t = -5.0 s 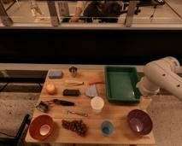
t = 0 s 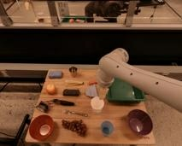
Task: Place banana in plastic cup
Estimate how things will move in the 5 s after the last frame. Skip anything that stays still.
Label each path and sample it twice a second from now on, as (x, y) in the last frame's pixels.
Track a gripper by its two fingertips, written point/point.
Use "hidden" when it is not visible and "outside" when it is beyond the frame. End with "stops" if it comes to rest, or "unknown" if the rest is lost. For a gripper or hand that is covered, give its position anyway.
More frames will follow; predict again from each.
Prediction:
robot's right gripper: (100, 97)/(94, 77) (95, 95)/(89, 76) (91, 93)/(85, 74) (87, 91)/(81, 73) (86, 90)/(80, 72) (83, 89)/(78, 72) (82, 89)/(77, 72) (82, 90)/(78, 73) (82, 89)/(78, 73) (82, 90)/(78, 74) (81, 89)/(77, 74)

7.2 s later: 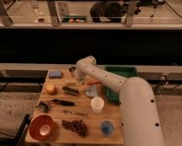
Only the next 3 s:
yellow banana: (74, 83) (74, 83) (74, 83) (74, 83) (75, 82) (75, 77) (75, 74)
robot's right gripper: (76, 88)/(73, 73) (76, 86)/(74, 74) (75, 85)/(74, 76) (75, 85)/(74, 78) (75, 80)/(75, 79) (74, 76)/(74, 75) (78, 75)/(78, 74)

